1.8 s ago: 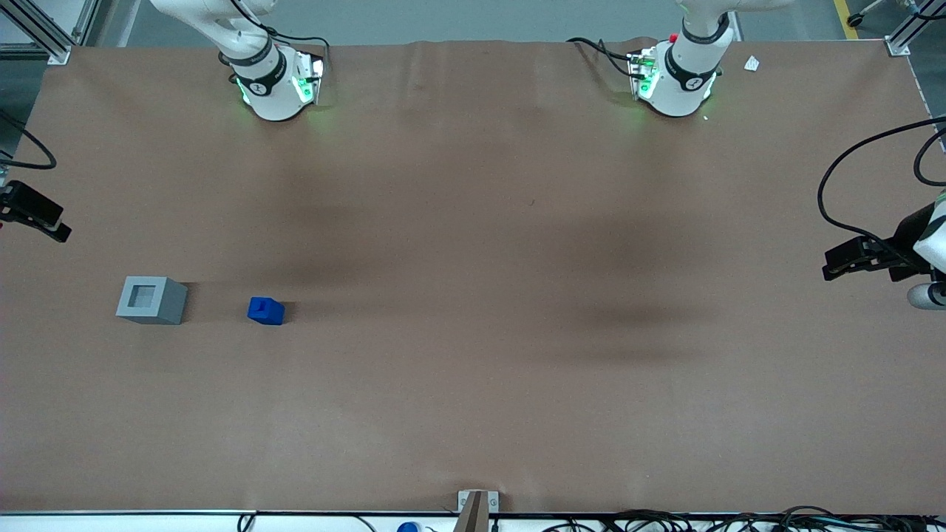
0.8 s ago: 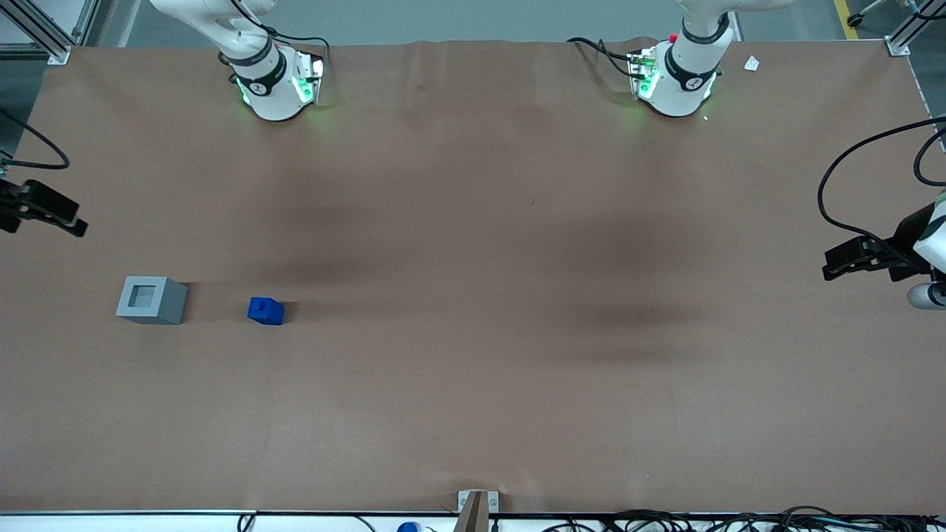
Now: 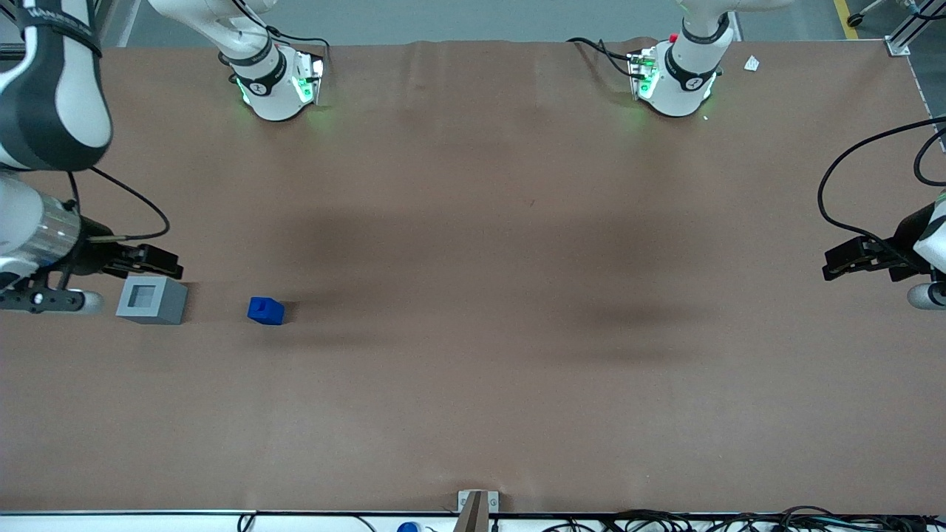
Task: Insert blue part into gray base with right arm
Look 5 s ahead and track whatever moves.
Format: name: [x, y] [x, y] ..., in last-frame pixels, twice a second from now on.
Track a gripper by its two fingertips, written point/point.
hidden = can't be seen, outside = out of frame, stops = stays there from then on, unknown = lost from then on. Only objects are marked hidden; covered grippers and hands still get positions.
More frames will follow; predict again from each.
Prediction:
blue part: [266, 310] [266, 310] [266, 310] [266, 310] [266, 310] [266, 310] [266, 310] [242, 313] [186, 309] [133, 300] [116, 291]
gripper: [129, 272]/[178, 273] [179, 295]/[224, 296] [211, 310]/[252, 311] [230, 312]/[269, 314] [240, 313]/[278, 315] [247, 314]/[279, 315] [254, 311]/[275, 312] [231, 312]/[252, 313] [172, 306]/[193, 309] [116, 298]/[138, 299] [102, 289]/[125, 290]

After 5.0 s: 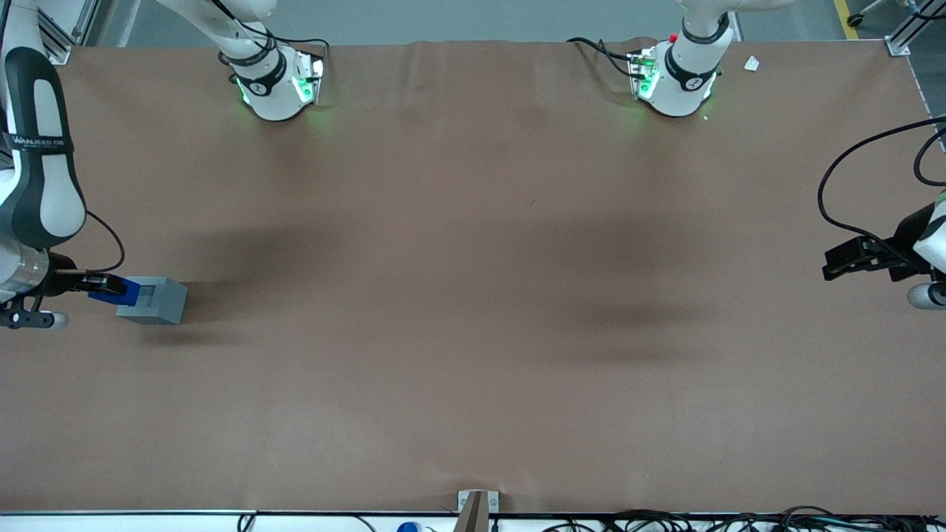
gripper: [103, 289]/[125, 290] [105, 287]/[127, 288] [106, 289]/[128, 290] [110, 290]/[132, 291] [116, 290]/[138, 291] [118, 291]/[139, 292] [119, 291]/[141, 292] [121, 292]/[143, 293] [117, 292]/[145, 293] [97, 295]/[138, 296] [77, 287]/[126, 285]

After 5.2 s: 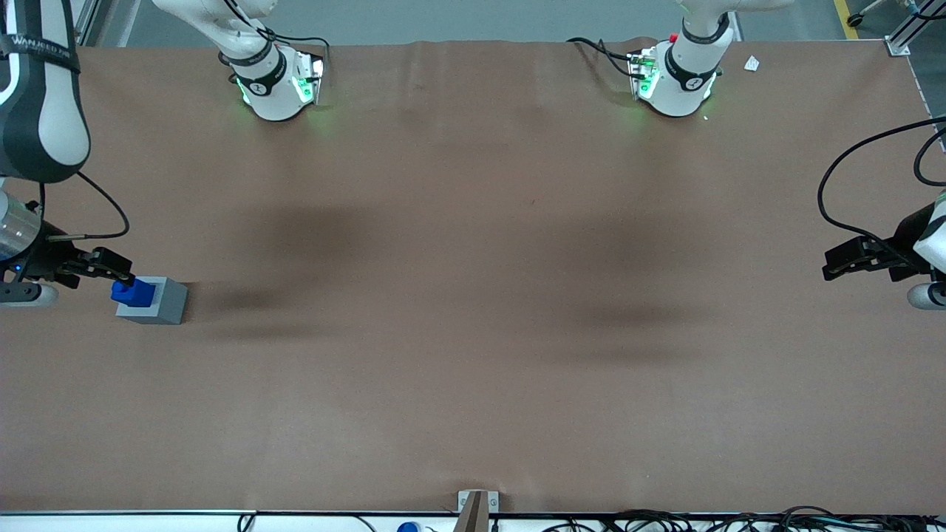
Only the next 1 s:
gripper: [81, 284]/[131, 283] [73, 270]/[127, 268] [38, 237]/[95, 239]

